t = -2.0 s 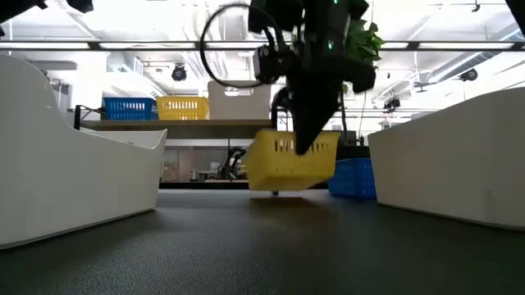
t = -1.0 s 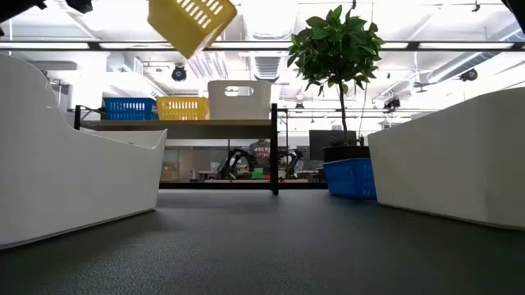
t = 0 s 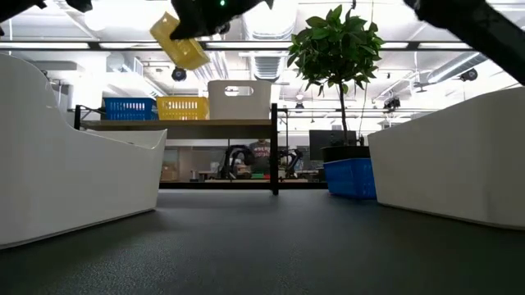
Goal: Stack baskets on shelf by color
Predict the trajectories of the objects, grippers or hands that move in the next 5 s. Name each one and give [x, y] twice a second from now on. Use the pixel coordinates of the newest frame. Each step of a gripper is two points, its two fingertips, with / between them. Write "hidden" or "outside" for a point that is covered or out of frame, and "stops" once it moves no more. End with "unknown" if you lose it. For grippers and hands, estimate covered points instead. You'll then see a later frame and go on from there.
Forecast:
yellow slotted basket: [180, 42] [181, 64] [183, 87] [184, 105] stops
left gripper: outside outside outside outside outside [196, 28]/[193, 27] [195, 76]/[192, 75] [186, 98]/[188, 96] [180, 96]/[183, 94] [175, 98]/[177, 96] [172, 98]/[174, 96]
right gripper: [171, 38]/[173, 34] [174, 51]/[177, 36] [177, 64]/[181, 39] [190, 69]/[194, 37] [244, 41]/[244, 22] [297, 13]/[294, 7] [325, 23]/[321, 20] [332, 36]/[328, 32] [332, 38]/[329, 34] [334, 37]/[331, 33] [337, 38]/[333, 33]

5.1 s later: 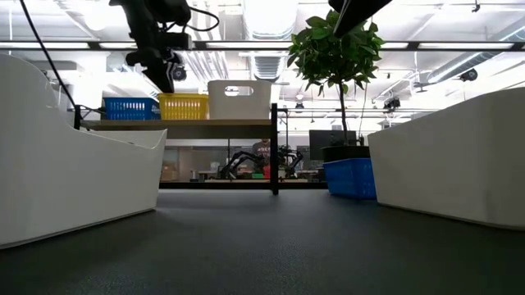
white plastic bin with handles: [66, 164] [66, 164] [66, 164] [66, 164] [66, 164] [74, 165] [94, 169] stops
left gripper: [171, 98]/[174, 96] [176, 76]/[179, 74] [181, 54]/[184, 52] [180, 16]/[185, 12] outside outside outside [165, 125]/[173, 122] [173, 129]/[187, 125] [186, 146]/[203, 142] [185, 164]/[203, 164]
right gripper: [338, 38]/[334, 34] [339, 39]/[335, 34] [340, 39]/[336, 35] [346, 65]/[340, 60] [324, 64]/[318, 59] [303, 59]/[296, 53] [308, 84]/[298, 78] [309, 92]/[298, 87] [308, 98]/[297, 92] [309, 101]/[298, 95] [310, 102]/[299, 96]

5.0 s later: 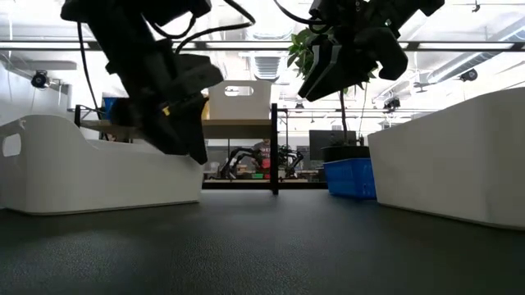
white plastic bin with handles: [98, 170] [103, 170] [113, 170] [92, 168] [92, 170] [101, 170] [150, 168] [194, 113] [233, 58] [252, 35] [250, 19]
left gripper: [185, 164]/[203, 164] [185, 171]/[195, 173] [175, 178]/[180, 182] [144, 133]/[131, 149] [167, 75]/[152, 98] [173, 65]/[169, 69] [170, 61]/[168, 65] [170, 55]/[167, 59] [170, 51]/[168, 55] stops
right gripper: [310, 102]/[299, 96] [310, 102]/[299, 96] [310, 102]/[299, 96] [296, 86]/[280, 85] [243, 102]/[222, 93] [203, 145]/[180, 129] [199, 185]/[193, 173] [220, 130]/[218, 121] [239, 69]/[238, 62] [242, 45]/[241, 39] [240, 38]/[240, 33]

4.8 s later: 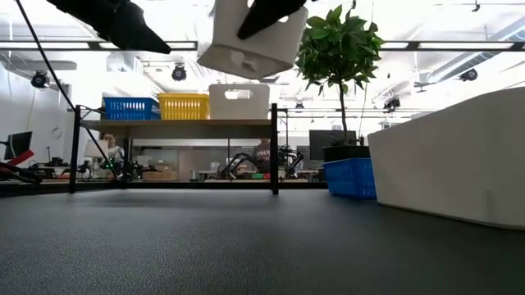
white plastic bin with handles: [251, 31] [249, 0] [249, 14] [246, 33] [244, 55] [240, 71] [240, 76] stops
right gripper: [240, 38]/[240, 33] outside outside [224, 30]/[226, 25] [223, 58]/[226, 53] [221, 75]/[223, 70] [221, 78]/[225, 71] [222, 73]/[229, 62] [226, 53]/[230, 46] [226, 38]/[229, 32] [227, 23]/[229, 18]

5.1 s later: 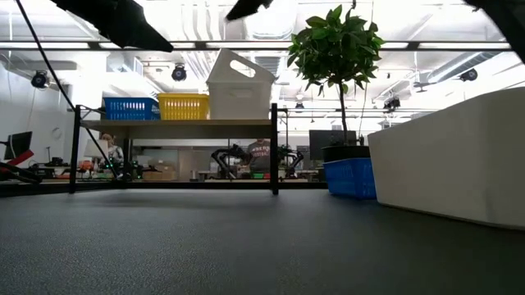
white plastic bin with handles: [240, 80] [240, 80] [242, 82] [243, 84] [243, 87] [242, 91] stops
left gripper: [173, 48]/[171, 52] [195, 30]/[193, 33] [206, 54]/[204, 58] [214, 80]/[212, 84] [220, 69]/[218, 74] [225, 59]/[223, 63] [225, 49]/[223, 53] [234, 30]/[233, 36] [261, 30]/[260, 36] [291, 9]/[290, 17] [303, 10]/[301, 18]
right gripper: [227, 20]/[229, 16] outside outside outside outside [309, 24]/[305, 21] [328, 45]/[324, 42] [361, 102]/[357, 99] [351, 125]/[347, 121] [352, 100]/[347, 96] [372, 84]/[368, 80]

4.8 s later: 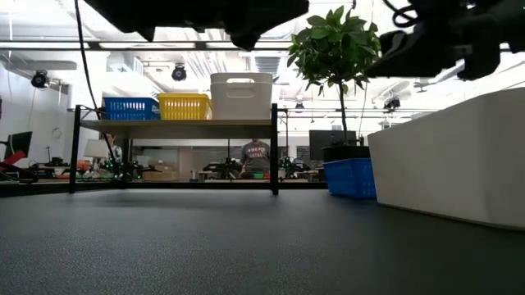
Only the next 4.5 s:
blue slotted basket: [363, 178] [363, 178] [363, 178] [363, 178] [363, 178] [359, 173] [315, 168] [271, 171] [251, 179] [251, 179]
left gripper: [309, 2]/[308, 11] [294, 21]/[292, 29] [273, 33]/[270, 40] [231, 27]/[228, 33] [218, 34]/[215, 39] [214, 38]/[212, 43] [220, 41]/[218, 46] [222, 50]/[219, 55] [225, 75]/[222, 80] [235, 98]/[231, 104]
right gripper: [368, 77]/[364, 73] [378, 95]/[374, 91] [388, 115]/[382, 111] [395, 145]/[382, 138] [395, 166]/[387, 161] [387, 170]/[383, 165] [338, 163]/[336, 159] [290, 160]/[284, 155] [284, 147]/[274, 144] [308, 125]/[298, 124]

